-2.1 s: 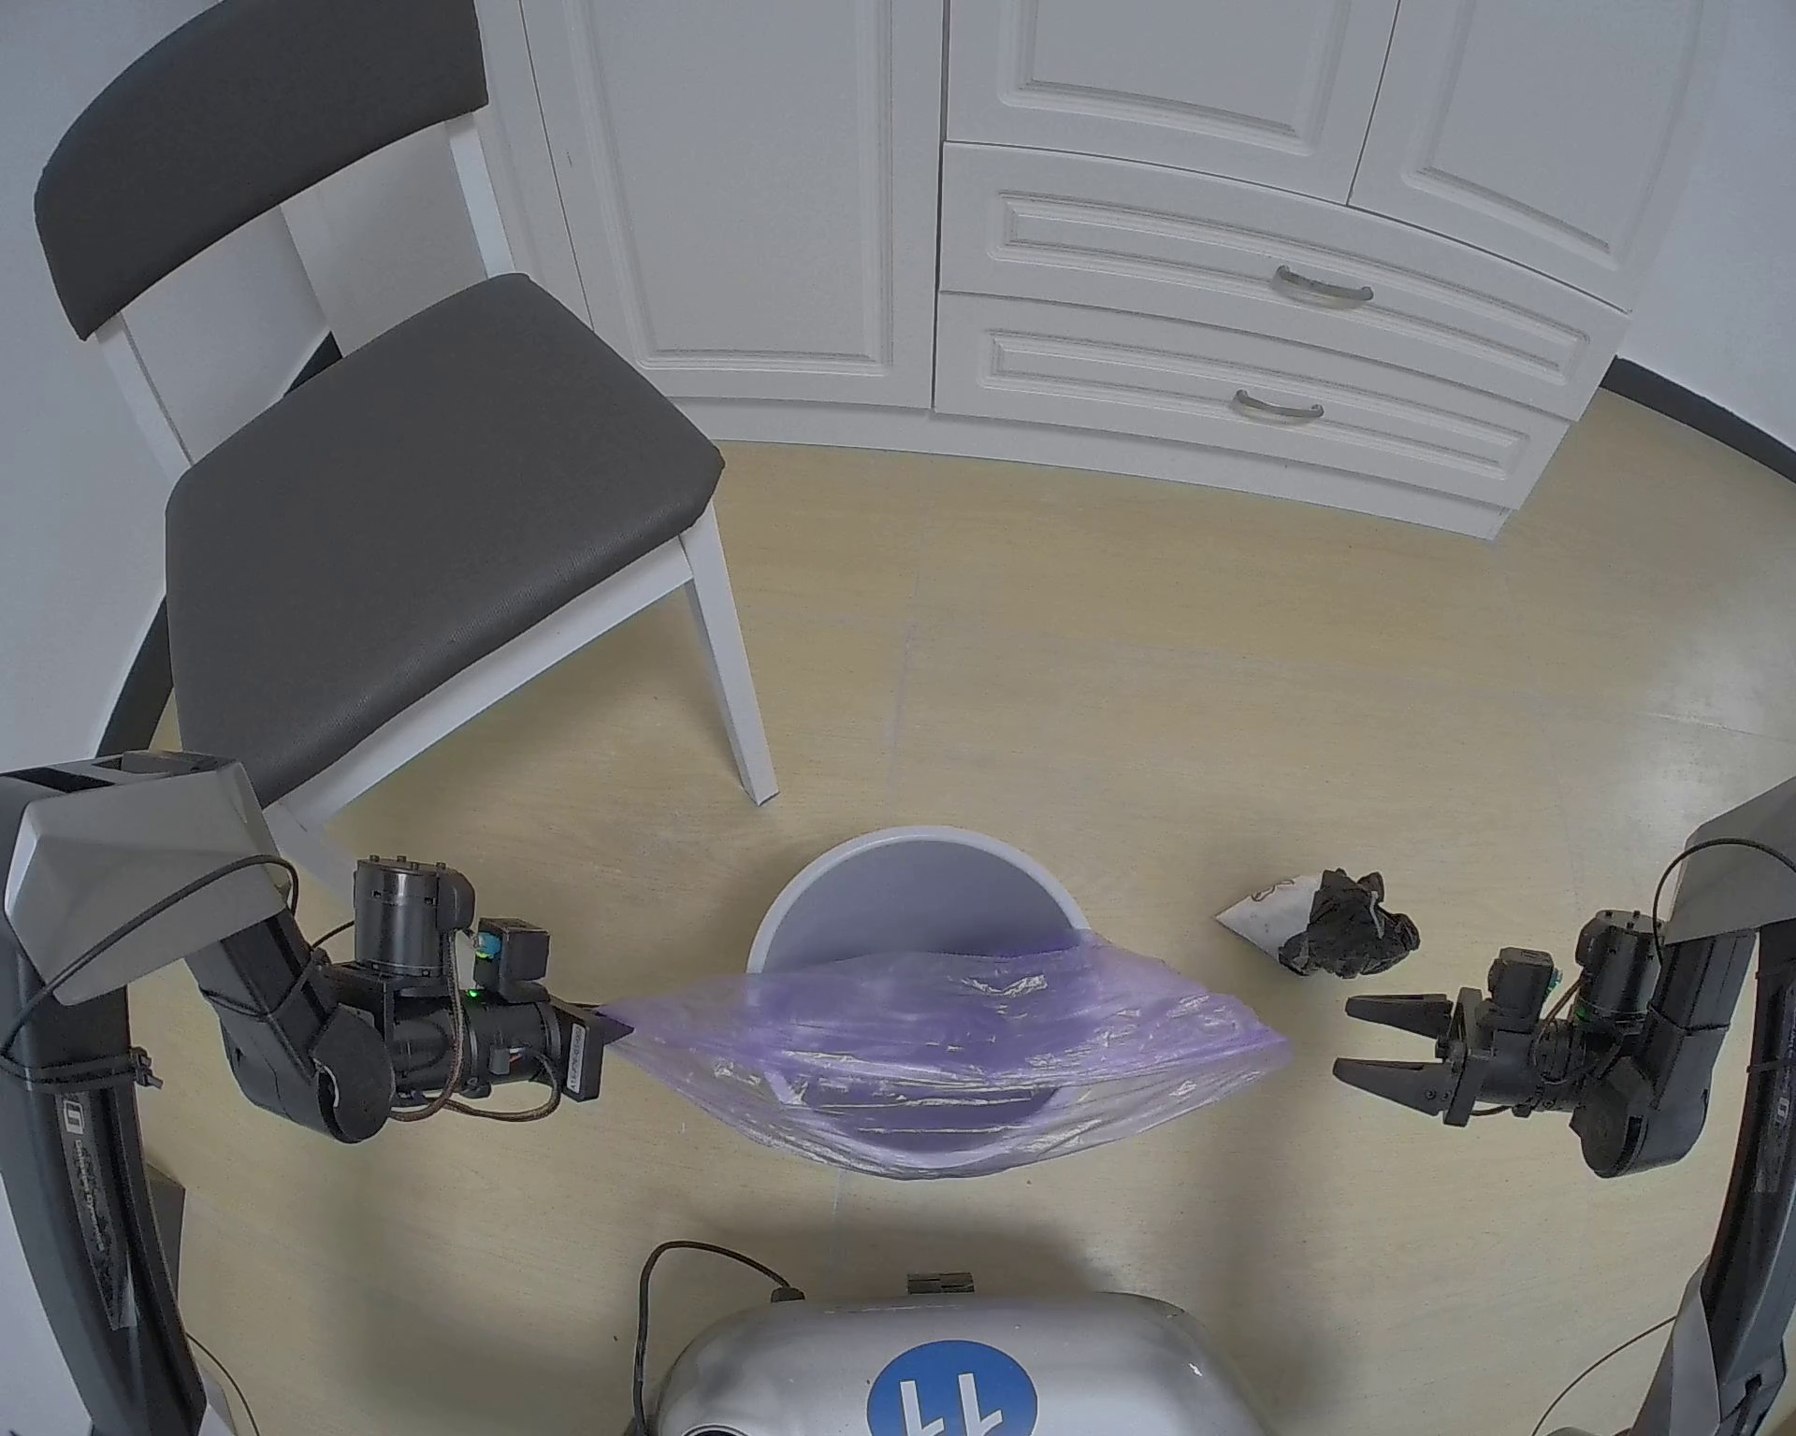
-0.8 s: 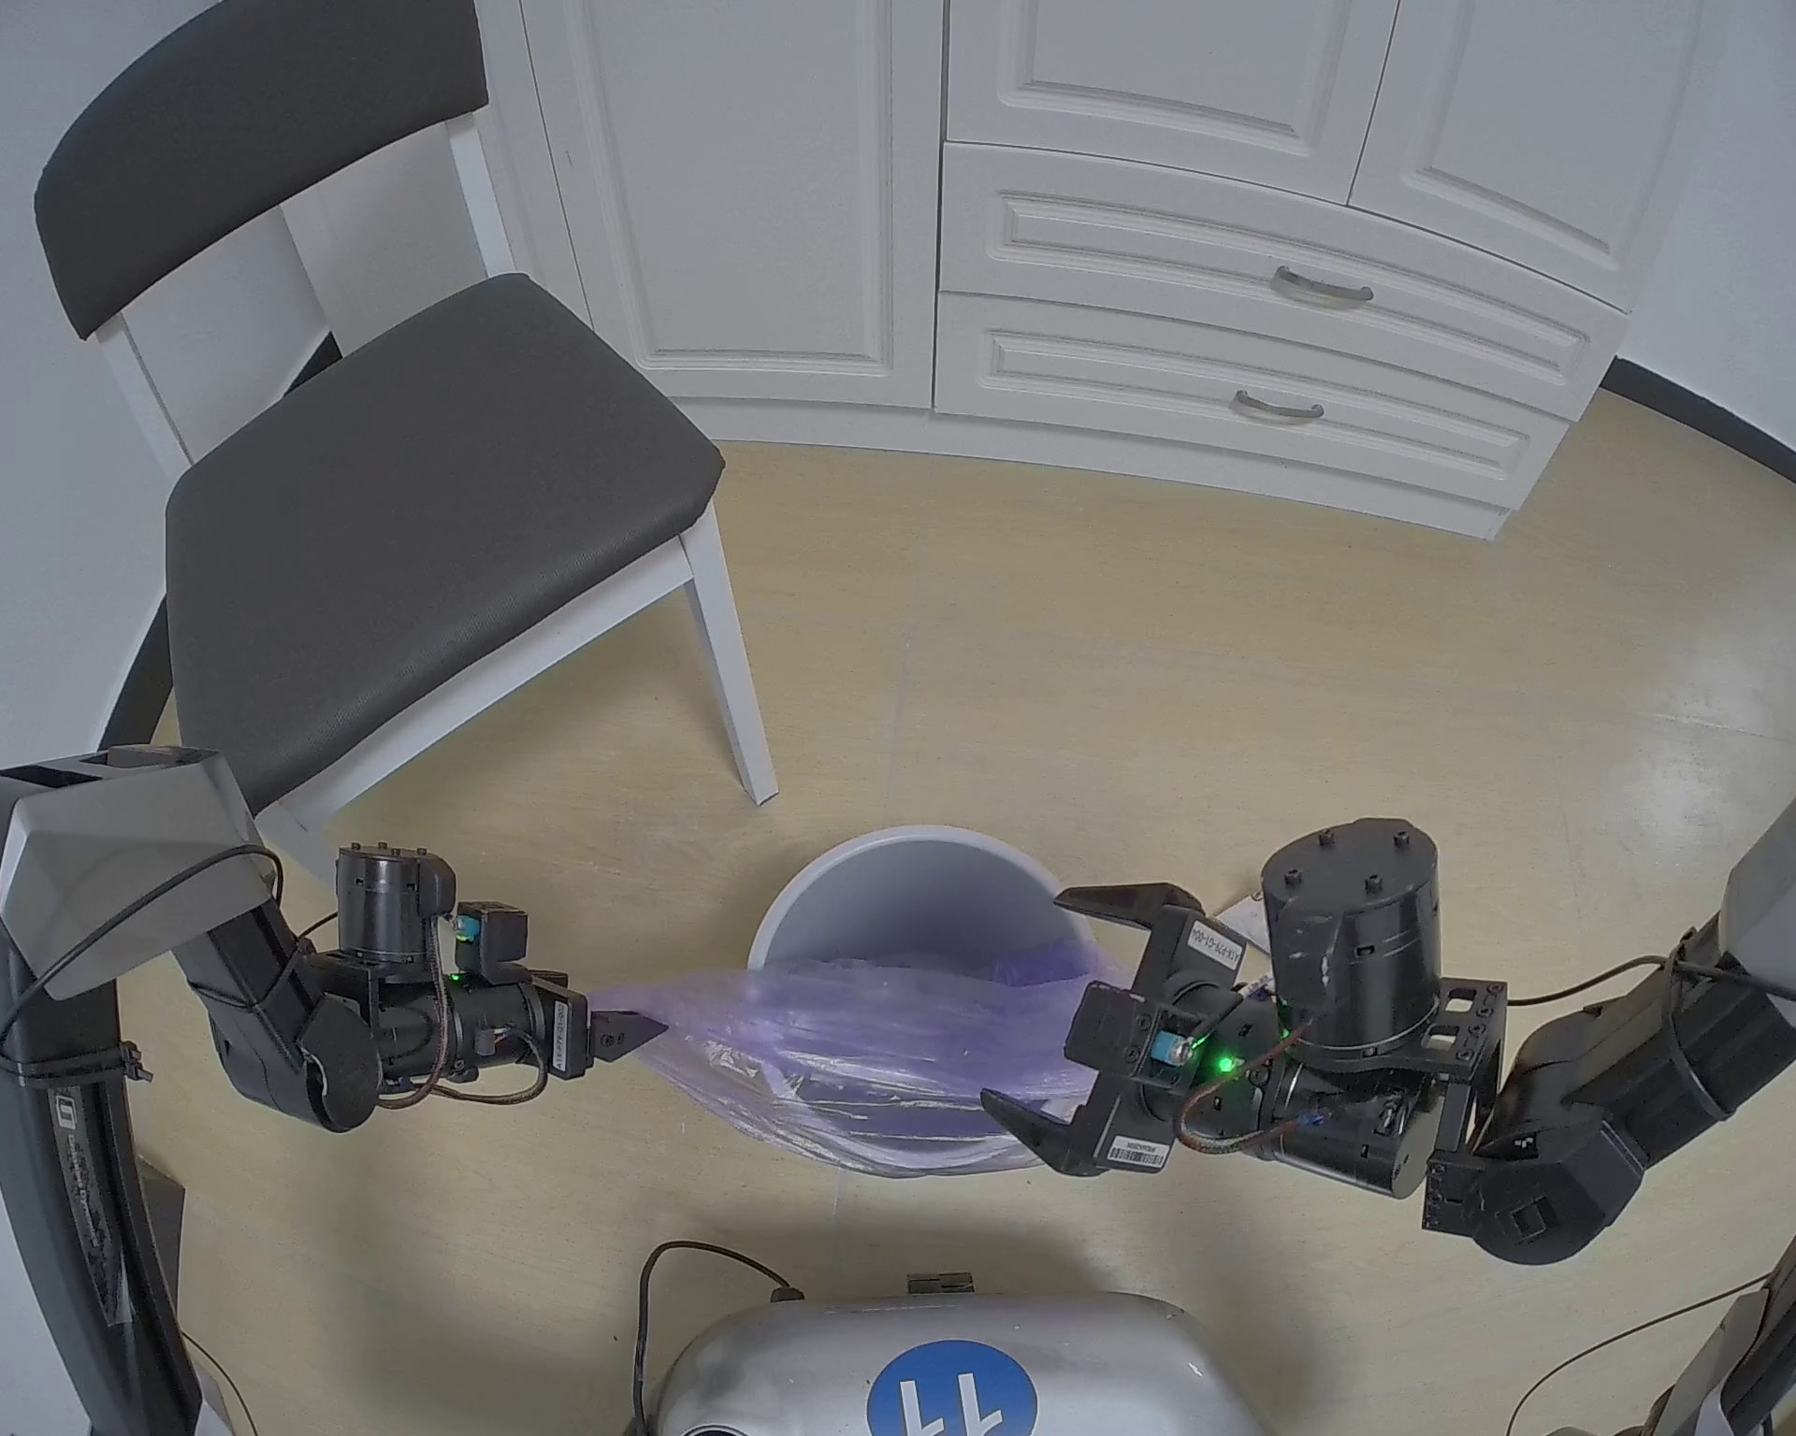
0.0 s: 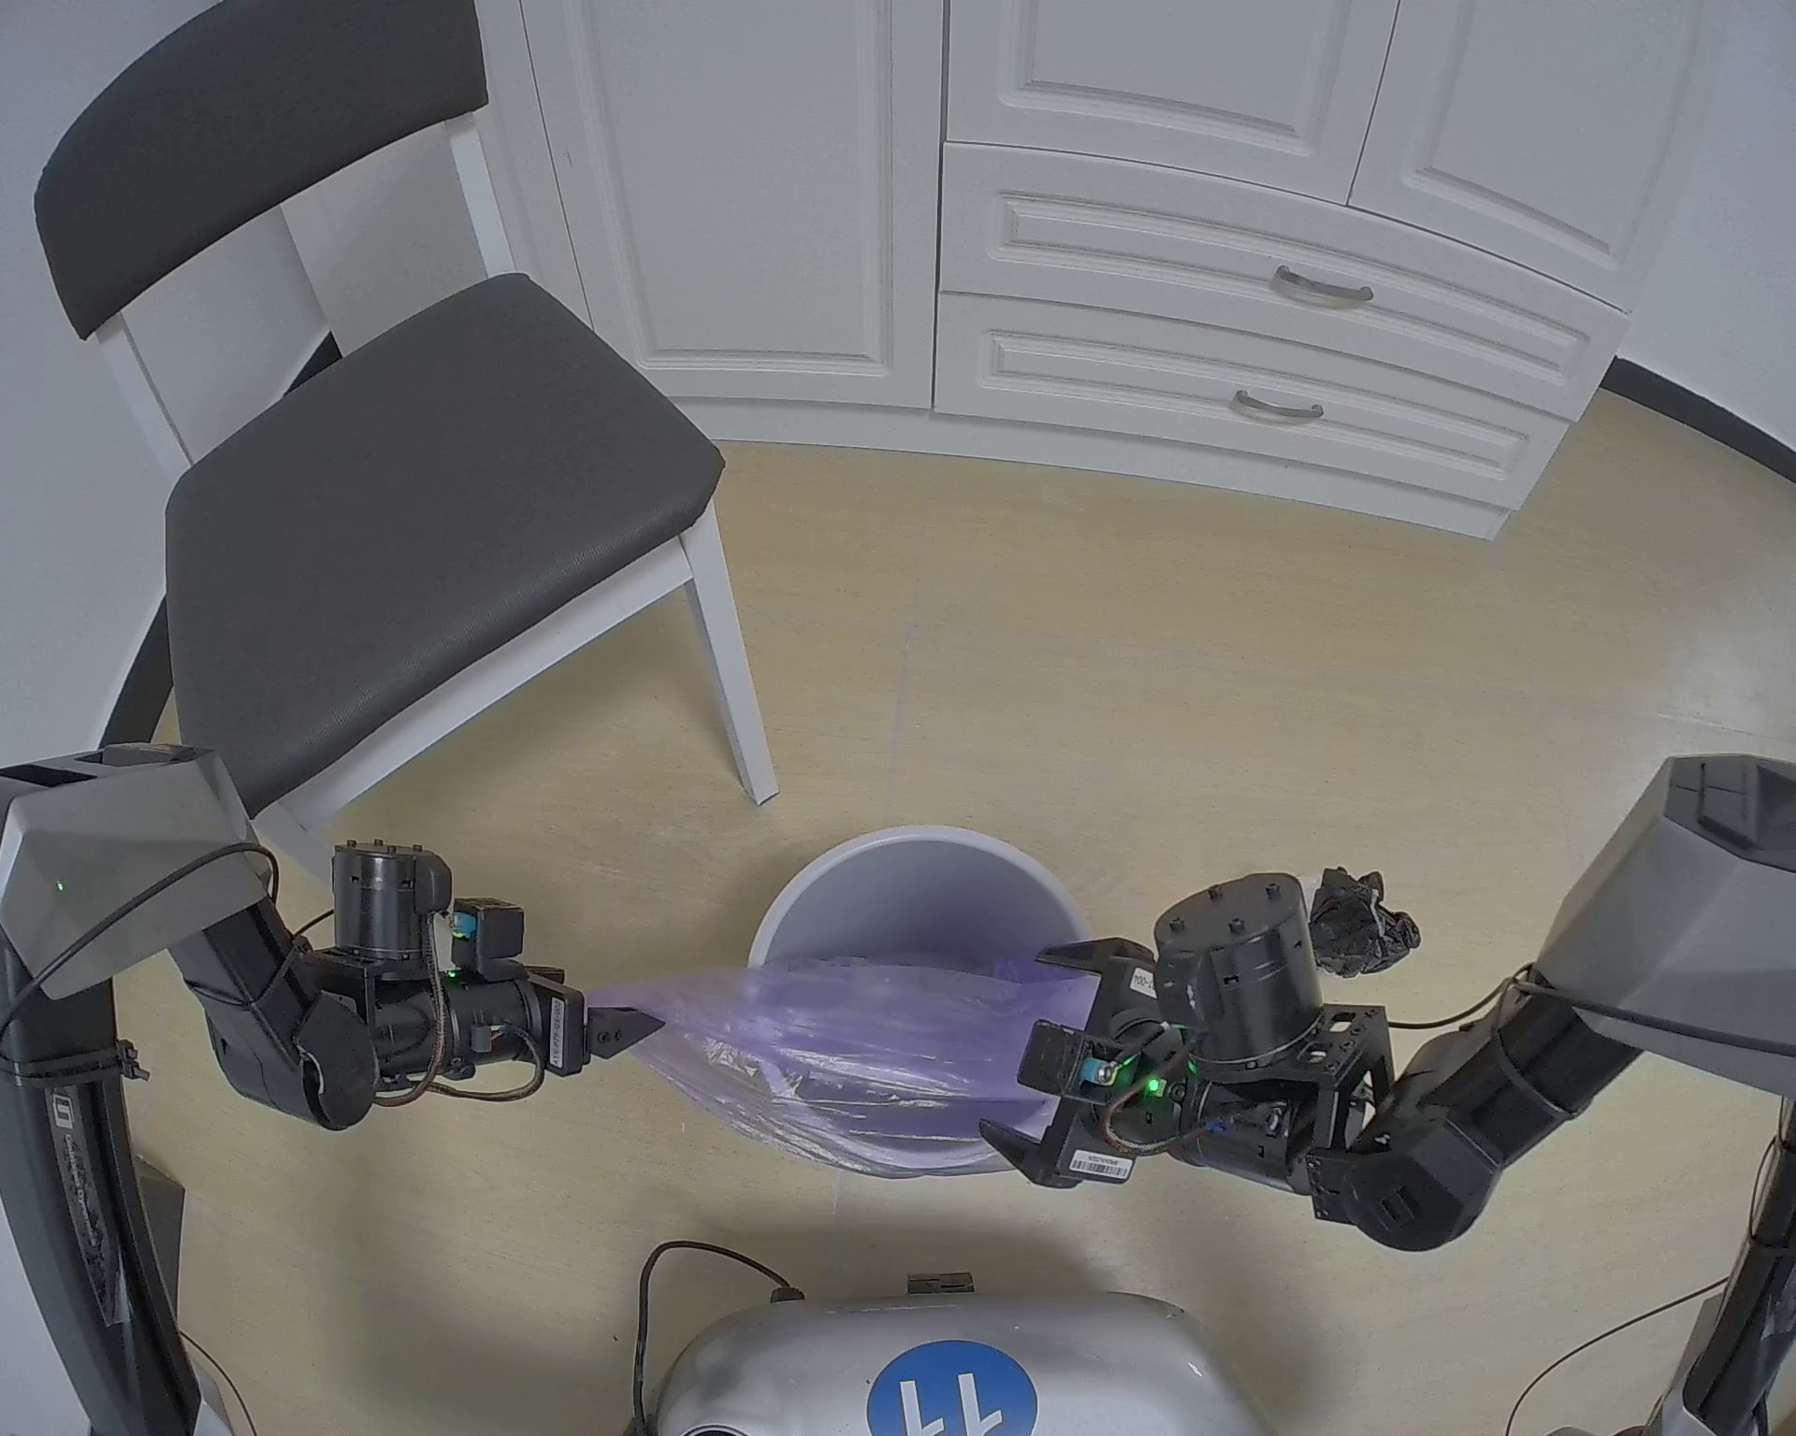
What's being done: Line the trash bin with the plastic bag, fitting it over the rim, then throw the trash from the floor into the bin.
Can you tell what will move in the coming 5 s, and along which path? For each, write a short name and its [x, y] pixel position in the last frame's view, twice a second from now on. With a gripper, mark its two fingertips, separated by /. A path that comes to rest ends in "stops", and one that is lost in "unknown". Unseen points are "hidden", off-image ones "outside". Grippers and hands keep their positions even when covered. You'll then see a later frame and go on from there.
purple plastic bag: [940, 1060] [935, 1040] [918, 977] [889, 958] [898, 968] [898, 968] [905, 979] [912, 990] [917, 1003] [915, 1024] [876, 1007]
robot's left gripper: [559, 978]/[658, 1012] [556, 974]/[654, 1008] [557, 947]/[656, 976] [553, 901]/[656, 921] [557, 906]/[659, 927] [584, 911]/[689, 928] [573, 915]/[688, 919] [592, 949]/[706, 959] [580, 984]/[690, 991] [583, 1017]/[692, 1025] [565, 987]/[675, 990]
robot's right gripper: [992, 1123]/[1046, 964] [1012, 942]/[1015, 935] [977, 745]/[983, 740] [921, 752]/[985, 718] [899, 815]/[1013, 737] [980, 862]/[1116, 853] [1101, 884]/[1226, 896] [1145, 877]/[1259, 897] [1138, 922]/[1246, 940] [1125, 968]/[1231, 983] [1053, 958]/[1158, 985]

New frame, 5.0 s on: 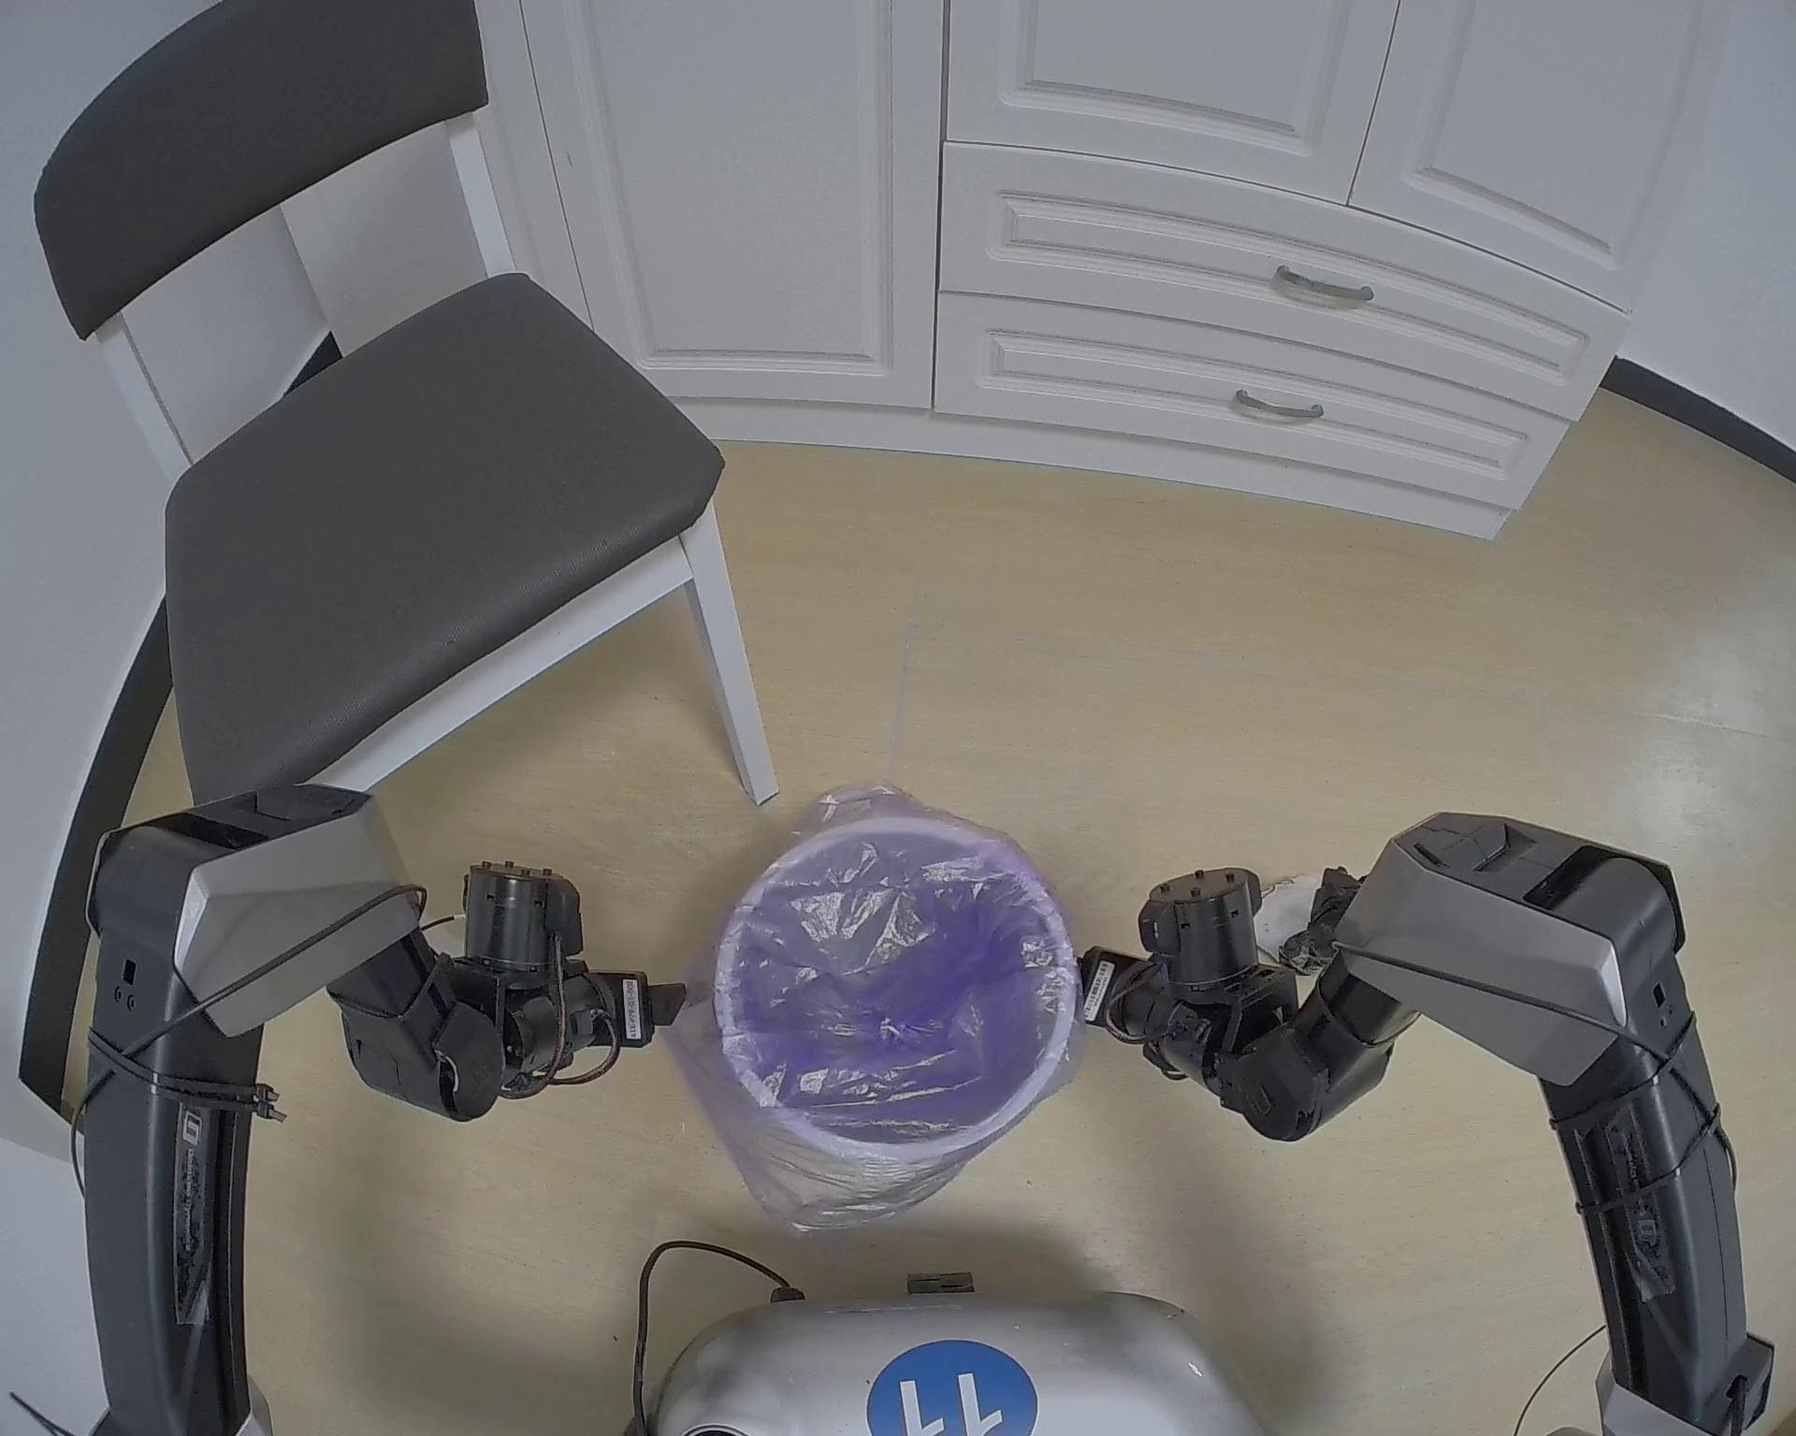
purple plastic bag: [876, 1007] [848, 998] [848, 999] [848, 1000] [848, 1001] [848, 1001] [848, 1003] [850, 1003] [853, 1001] [853, 998] [859, 951]
round white trash bin: [895, 987] [870, 976] [870, 976] [870, 976] [870, 976] [870, 976] [870, 976] [870, 976] [870, 976] [870, 976] [867, 920]
robot's left gripper: [565, 987]/[675, 990] [557, 961]/[666, 956] [528, 968]/[635, 998] [483, 910]/[590, 948] [457, 856]/[565, 900] [446, 847]/[555, 890] [443, 848]/[551, 891] stops
robot's right gripper: [1053, 958]/[1158, 985] [1038, 909]/[1139, 947] [1101, 946]/[1221, 941] [960, 989]/[1102, 936] [808, 990]/[949, 915] [789, 1063]/[913, 996] [826, 1079]/[949, 1012] [852, 1169]/[979, 1074] [893, 1225]/[1018, 1132] [910, 1184]/[1041, 1119] [912, 1078]/[1042, 1038]

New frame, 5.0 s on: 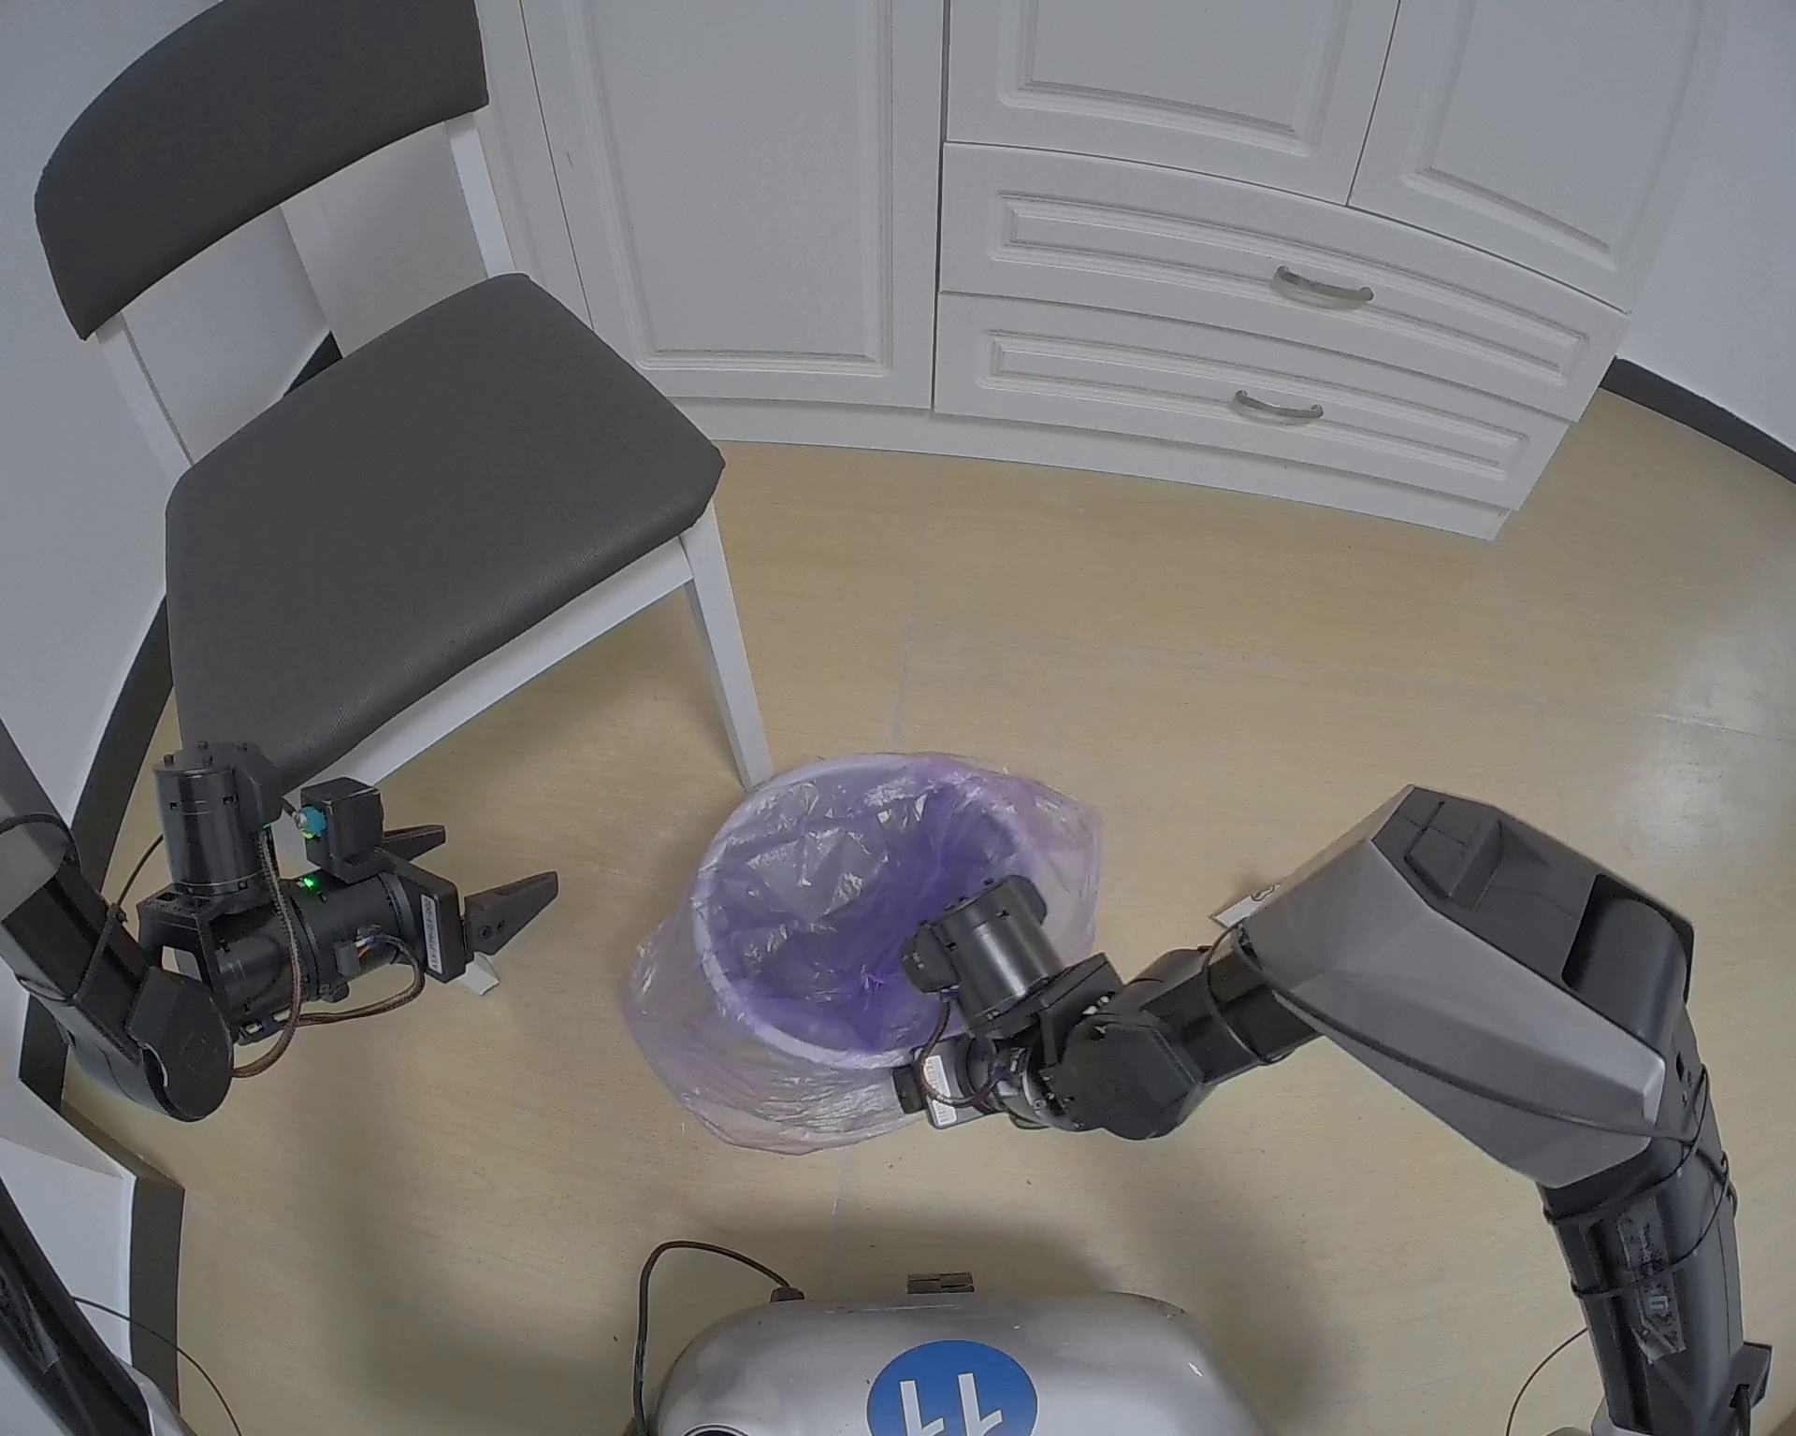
purple plastic bag: [859, 951] [890, 975] [892, 983] [897, 968] [899, 958] [897, 955] [897, 956] [902, 963] [904, 961] [904, 959] [906, 918]
round white trash bin: [867, 920] [901, 948] stops
robot's left gripper: [438, 837]/[546, 879] [439, 841]/[547, 883] [441, 842]/[550, 885] [440, 840]/[548, 882] [442, 842]/[550, 884] [452, 852]/[560, 894] [481, 883]/[588, 927] [522, 911]/[627, 956] [603, 899]/[707, 922] [635, 925]/[735, 943] [642, 928]/[740, 943]
robot's right gripper: [912, 1078]/[1042, 1038] [985, 1126]/[1100, 1066] [952, 1163]/[1062, 1091] [1062, 1090]/[1068, 1087] [1093, 1061]/[1099, 1058] [1102, 1061]/[1108, 1058] [1077, 1052]/[1132, 1028] [1084, 1046]/[1195, 1006] [1103, 1048]/[1214, 1012] [1081, 1072]/[1185, 1039] [1079, 965]/[1180, 943]

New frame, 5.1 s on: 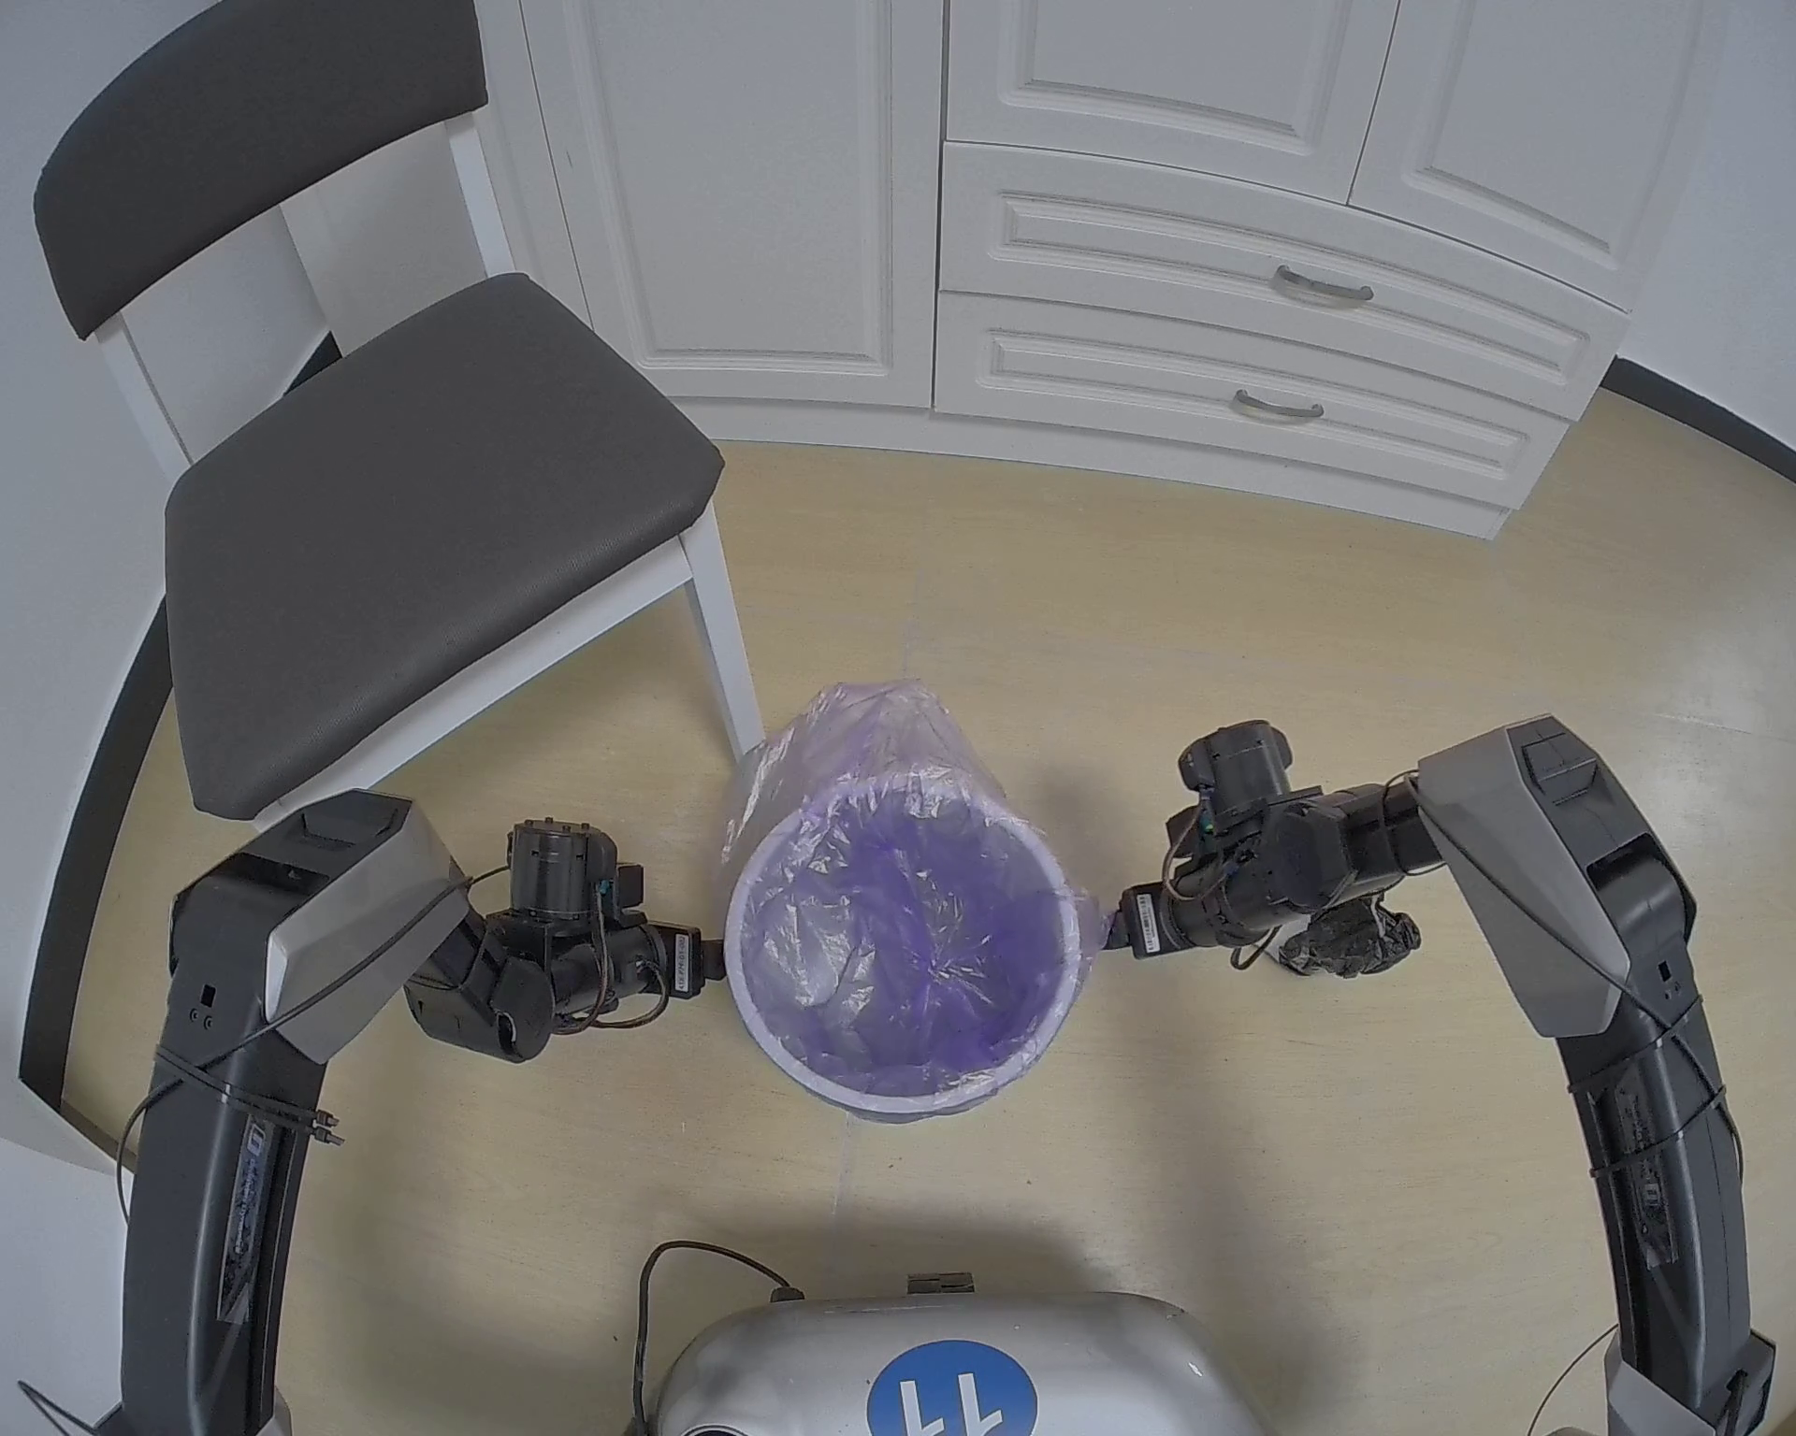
purple plastic bag: [906, 909] [923, 934] [919, 942] [900, 945] [887, 951] [892, 948] [899, 950] [901, 951] [901, 951] [905, 956] [908, 965]
robot's left gripper: [641, 929]/[740, 944] [633, 941]/[732, 955] [610, 953]/[708, 965] [575, 946]/[676, 956] [571, 953]/[673, 964] [546, 969]/[653, 985] [509, 979]/[622, 998] [508, 935]/[622, 948] [584, 879]/[687, 886] [640, 949]/[735, 958] [638, 991]/[732, 1010]
robot's right gripper: [1091, 945]/[1190, 927] [1199, 1020]/[1285, 1012] [1248, 943]/[1324, 960] [1111, 981]/[1209, 991] [1062, 997]/[1165, 1000] [1119, 997]/[1222, 999] [1187, 949]/[1292, 953] [1265, 852]/[1382, 824] [1314, 841]/[1438, 792] [1316, 858]/[1439, 807] [1307, 900]/[1427, 845]

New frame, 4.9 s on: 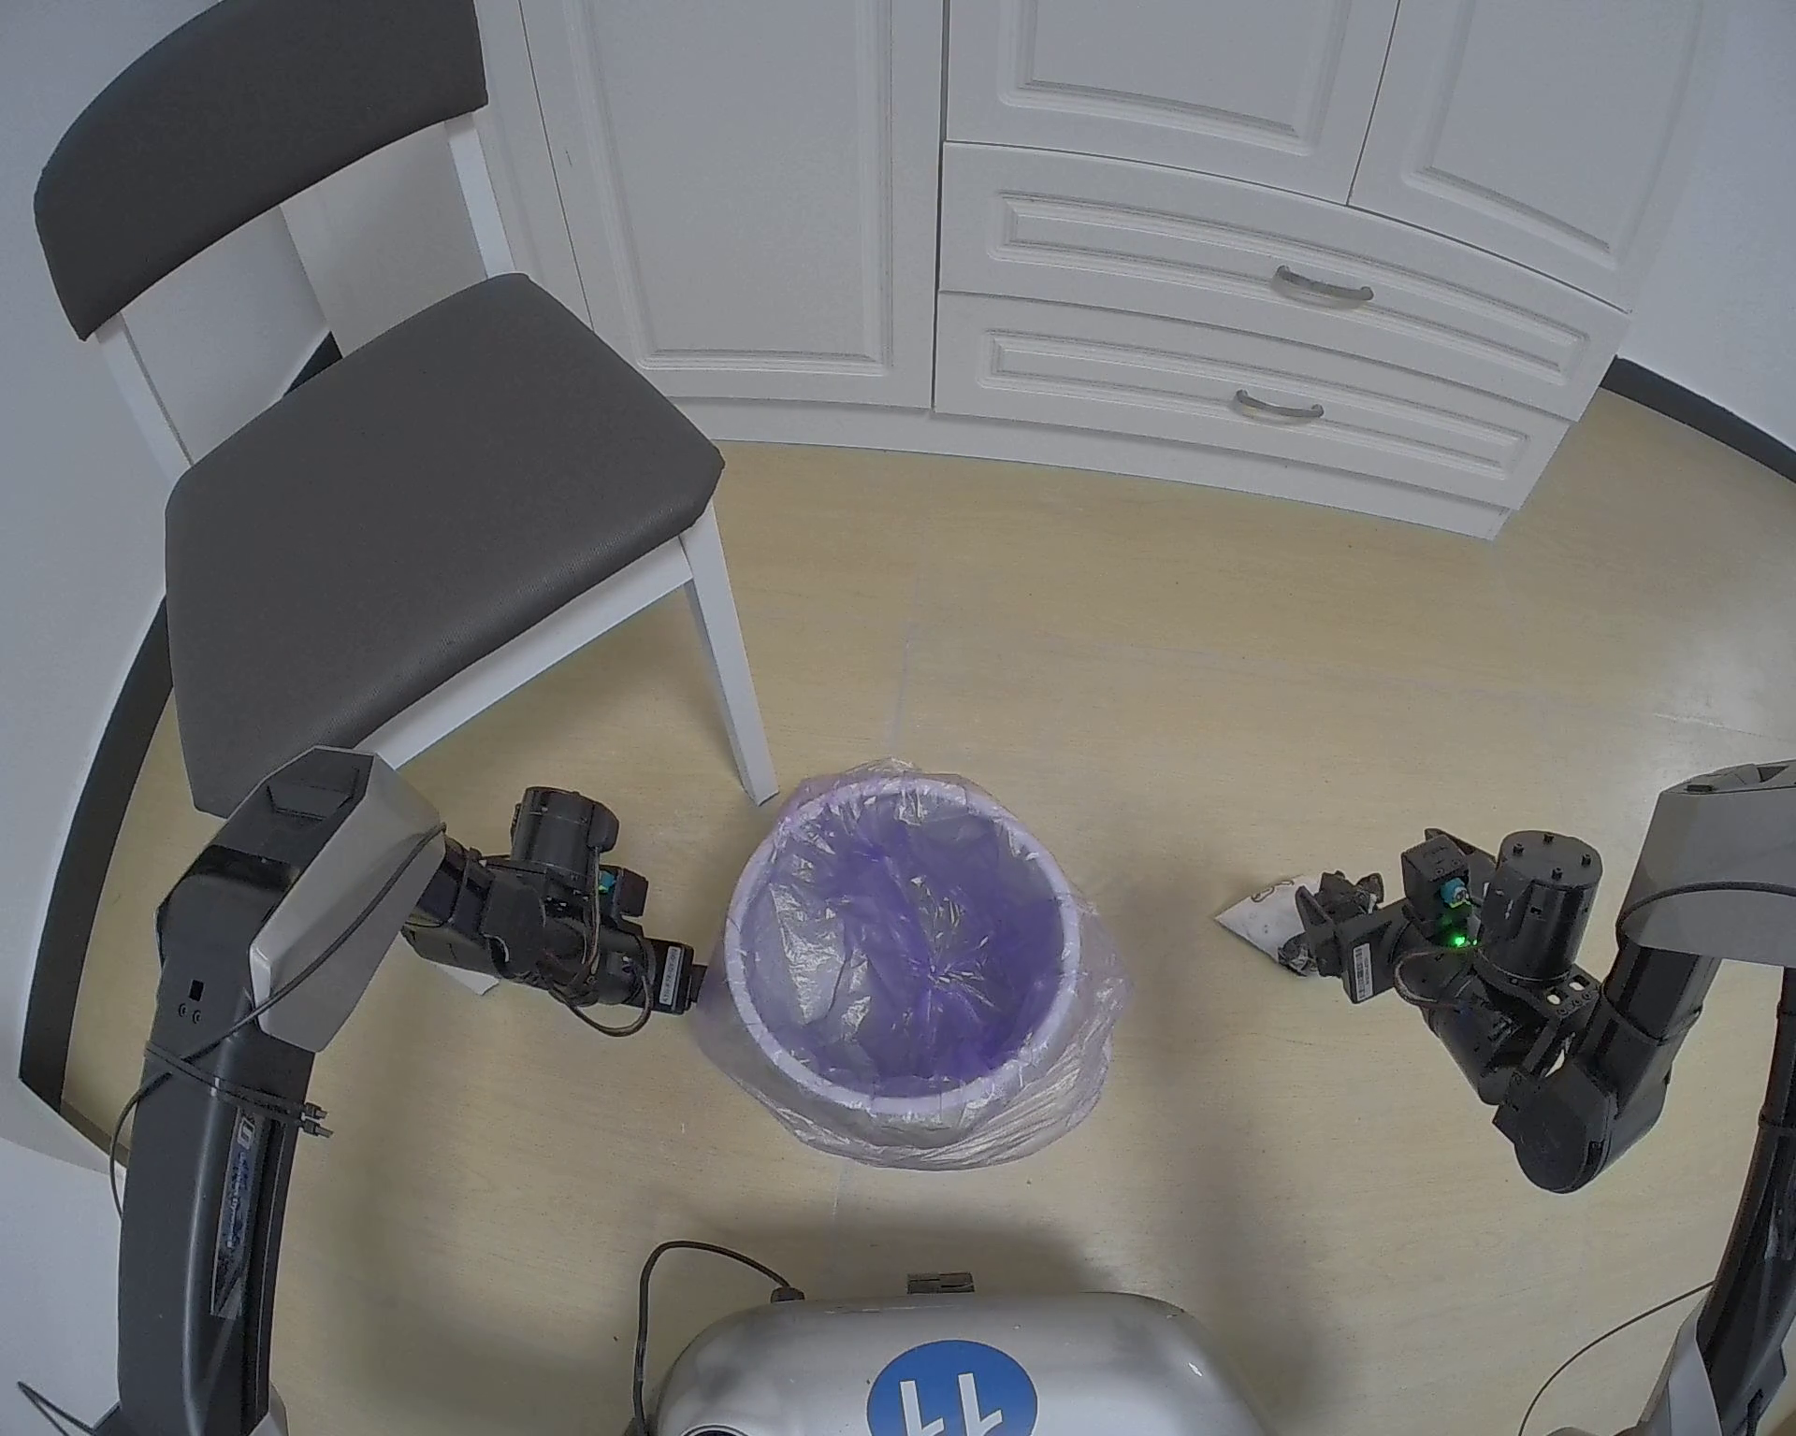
robot's left gripper: [640, 978]/[734, 994] [577, 957]/[671, 975] [607, 914]/[703, 931] [670, 917]/[765, 933] [658, 982]/[749, 1010] [611, 978]/[702, 1011] [564, 999]/[651, 1046] [553, 1084]/[626, 1171] [668, 1036]/[737, 1131] [711, 1040]/[752, 1090] [703, 1000]/[707, 1004]
robot's right gripper: [1308, 894]/[1428, 840] [1307, 904]/[1427, 848] [1302, 902]/[1423, 845] [1300, 906]/[1421, 849] [1290, 931]/[1409, 872] [1290, 938]/[1408, 878] [1299, 926]/[1420, 863] [1319, 914]/[1442, 845] stops

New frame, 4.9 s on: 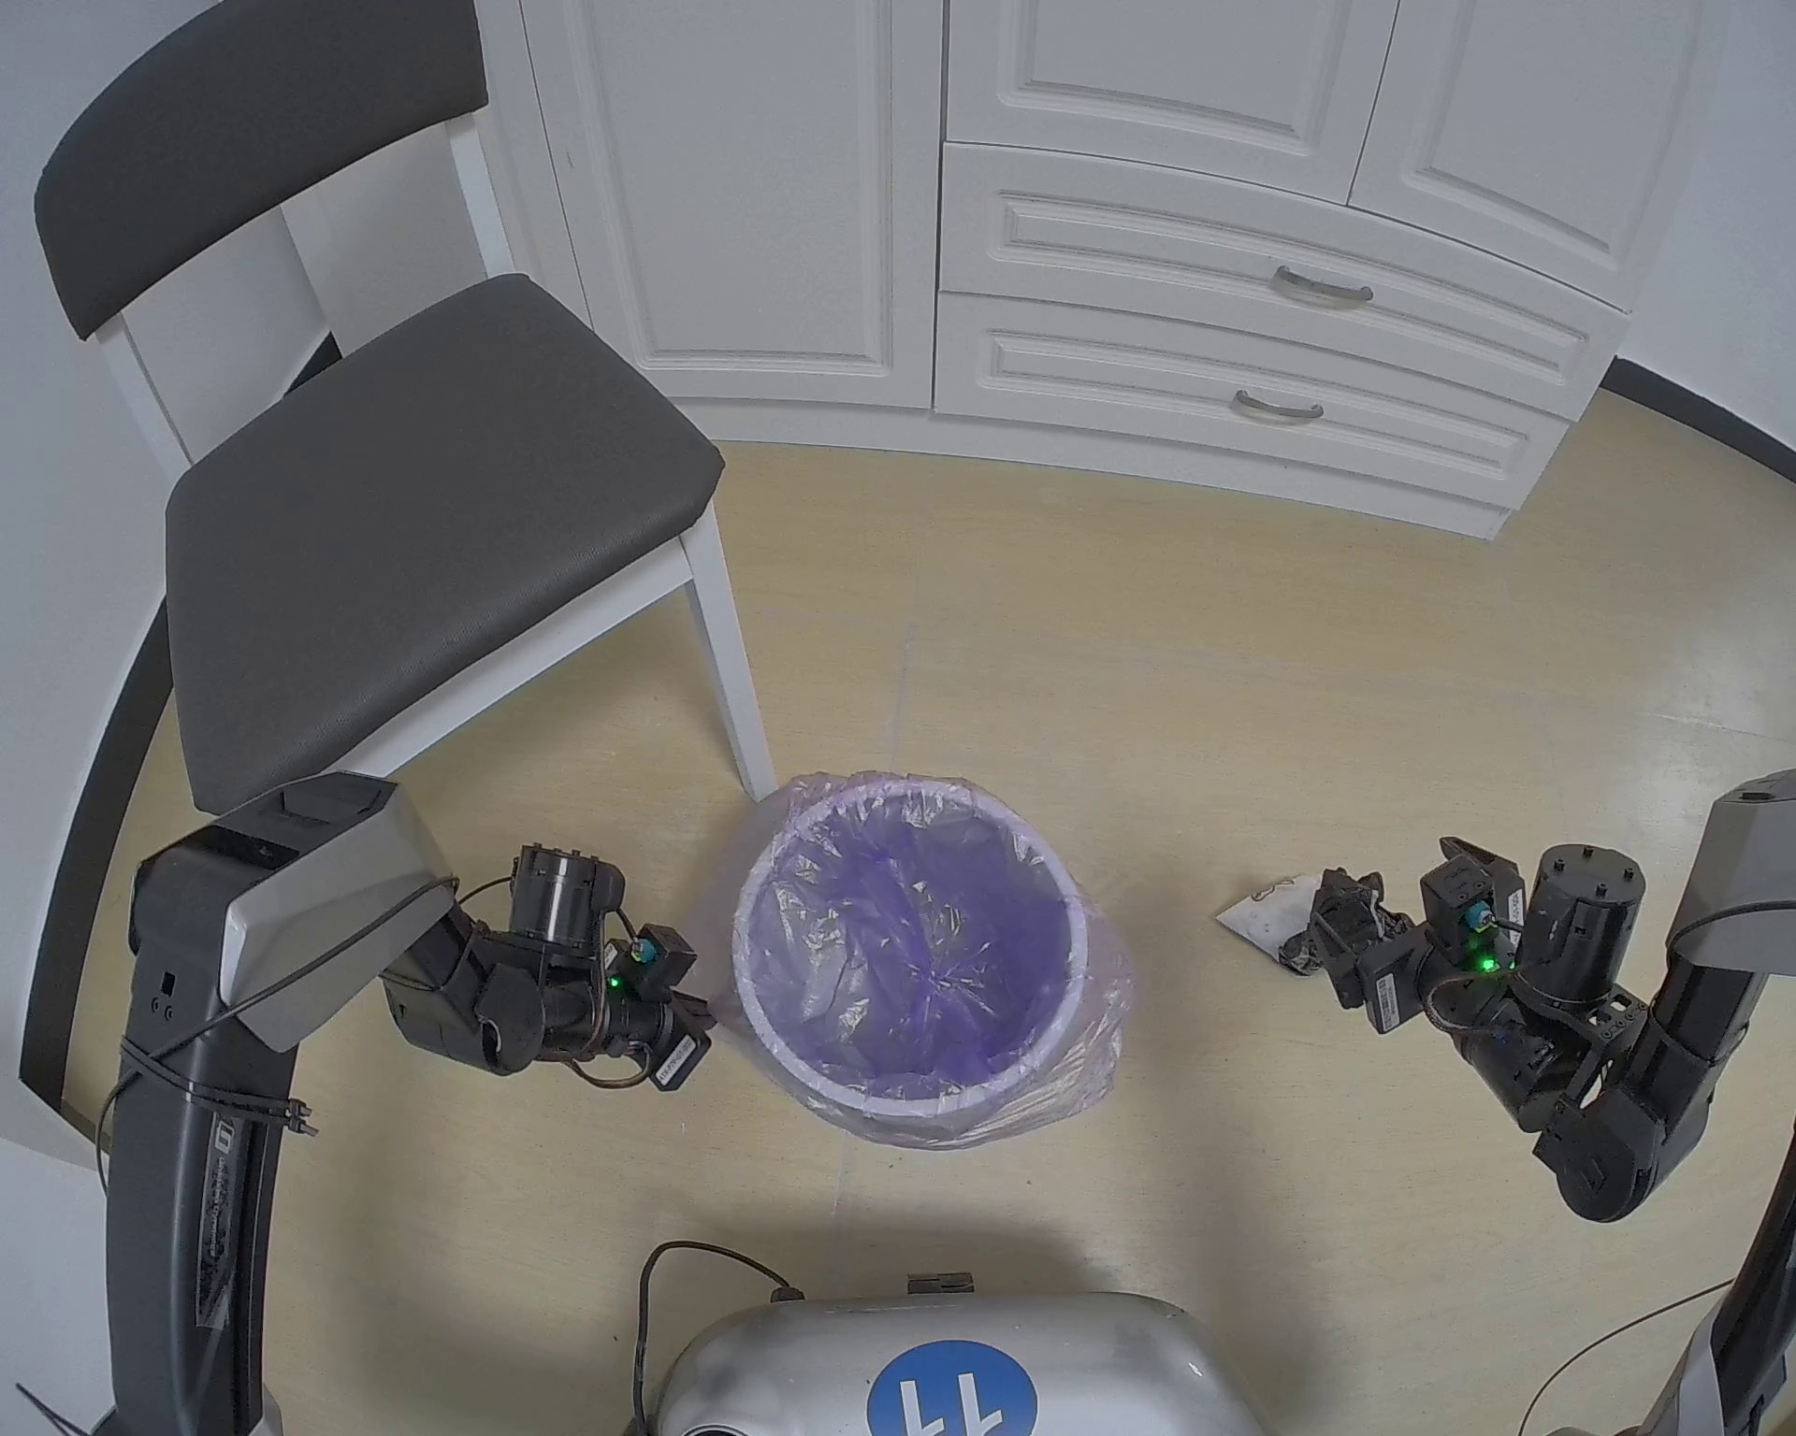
purple plastic bag: [915, 959] [906, 949] [912, 961] [913, 967] [911, 967] [909, 970] [907, 964] [901, 949] [888, 942] [866, 935] [842, 928]
round white trash bin: [909, 948] [909, 948] [909, 948] [909, 948] [909, 948] [909, 948] [909, 948] [904, 945] [889, 939] [869, 930] [848, 920]
robot's left gripper: [709, 1013]/[713, 1017] [706, 948]/[710, 952] [745, 985]/[749, 988] [685, 977]/[750, 1049] [619, 972]/[695, 1049] [472, 946]/[567, 1005] [446, 925]/[543, 981] [434, 903]/[533, 959] [484, 885]/[590, 944] [520, 895]/[634, 965] [516, 915]/[631, 979]
robot's right gripper: [1322, 921]/[1444, 849] [1323, 922]/[1444, 849] [1308, 942]/[1426, 868] [1271, 992]/[1382, 915] [1180, 1010]/[1266, 915] [1086, 1041]/[1139, 929] [1031, 1076]/[1064, 991] [1047, 1012]/[1049, 1006] [1040, 989]/[1042, 983] [1011, 965]/[1014, 960] [989, 947]/[993, 943]

